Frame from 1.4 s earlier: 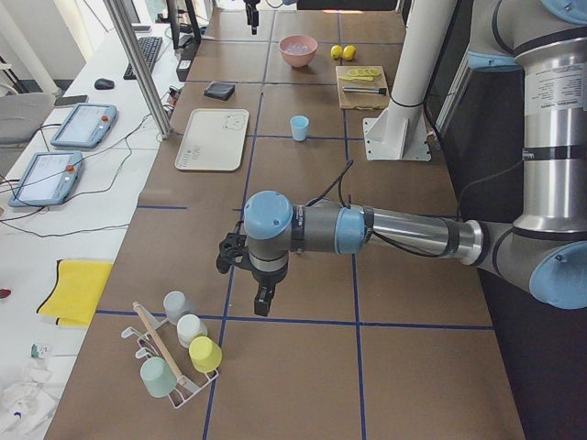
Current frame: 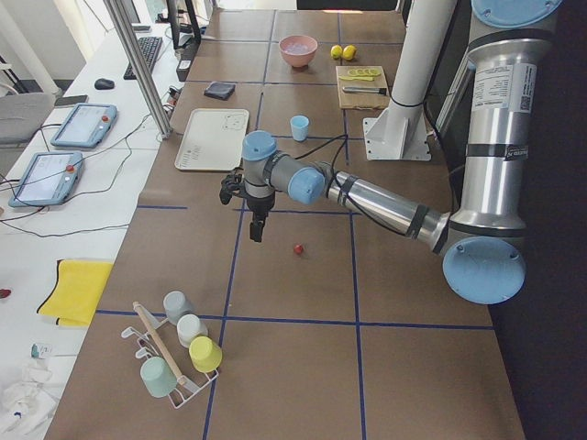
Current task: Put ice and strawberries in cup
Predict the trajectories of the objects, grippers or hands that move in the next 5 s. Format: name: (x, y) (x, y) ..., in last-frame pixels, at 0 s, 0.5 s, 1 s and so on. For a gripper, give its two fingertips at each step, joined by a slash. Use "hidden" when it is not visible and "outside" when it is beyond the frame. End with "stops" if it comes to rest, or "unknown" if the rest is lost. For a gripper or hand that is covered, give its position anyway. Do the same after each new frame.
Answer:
small red strawberry: (298, 249) (298, 249) (298, 249) (298, 249) hidden hidden (298, 249) (295, 227) (290, 202) (290, 178) (297, 153)
right black gripper: (255, 241)/(257, 238) (268, 247)/(270, 244) (281, 252)/(283, 249) (292, 258)/(293, 254) (294, 261)/(295, 252) (296, 260)/(297, 250) (299, 256)/(299, 250) (295, 233)/(296, 228) (291, 208)/(292, 203) (291, 183)/(292, 179) (297, 158)/(298, 154)

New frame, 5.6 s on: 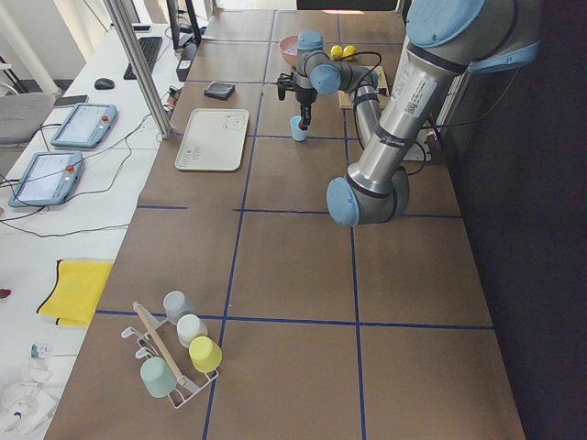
right black gripper: (304, 129)/(305, 126) (303, 126)/(304, 123) (302, 123)/(304, 120) (300, 123)/(302, 120) (294, 135)/(296, 132) (288, 148)/(289, 144) (275, 186)/(271, 181) (273, 229)/(267, 223) (279, 267)/(275, 262) (285, 305)/(284, 301) (286, 326)/(287, 321)

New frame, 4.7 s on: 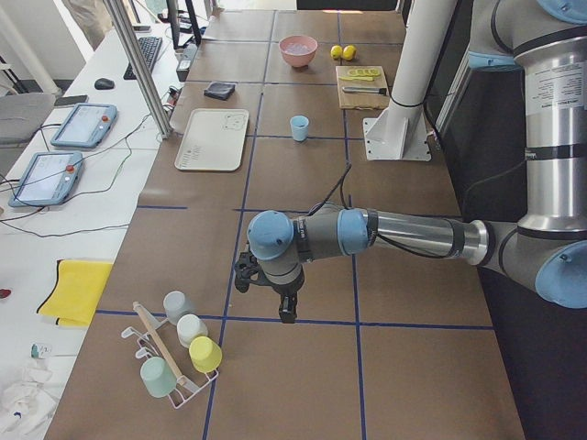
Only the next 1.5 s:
right black gripper: (288, 323)/(288, 318) (285, 329)/(286, 324) (283, 336)/(285, 331) (283, 344)/(285, 340)

